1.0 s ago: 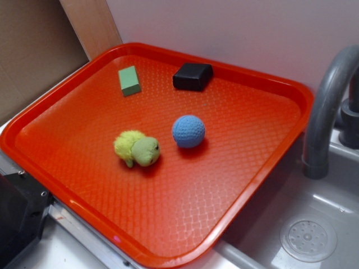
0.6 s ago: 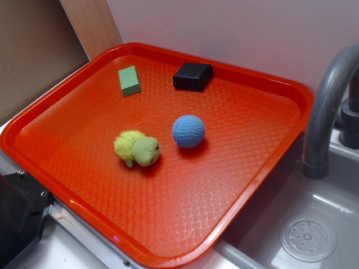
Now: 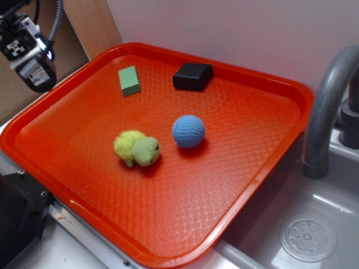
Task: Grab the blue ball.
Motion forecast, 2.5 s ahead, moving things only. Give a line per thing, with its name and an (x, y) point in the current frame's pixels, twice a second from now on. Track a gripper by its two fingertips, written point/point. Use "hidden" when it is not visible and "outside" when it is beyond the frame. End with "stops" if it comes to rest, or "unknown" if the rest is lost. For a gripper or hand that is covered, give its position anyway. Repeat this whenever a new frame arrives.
blue crocheted ball: (188, 132) (188, 132) (188, 132) (189, 132) (172, 117) (129, 77)
robot's right gripper: (60, 53)/(61, 71) (61, 53)/(62, 71) (188, 82)/(200, 109) (195, 108)/(209, 139) (202, 127)/(217, 152) (155, 78)/(168, 92)

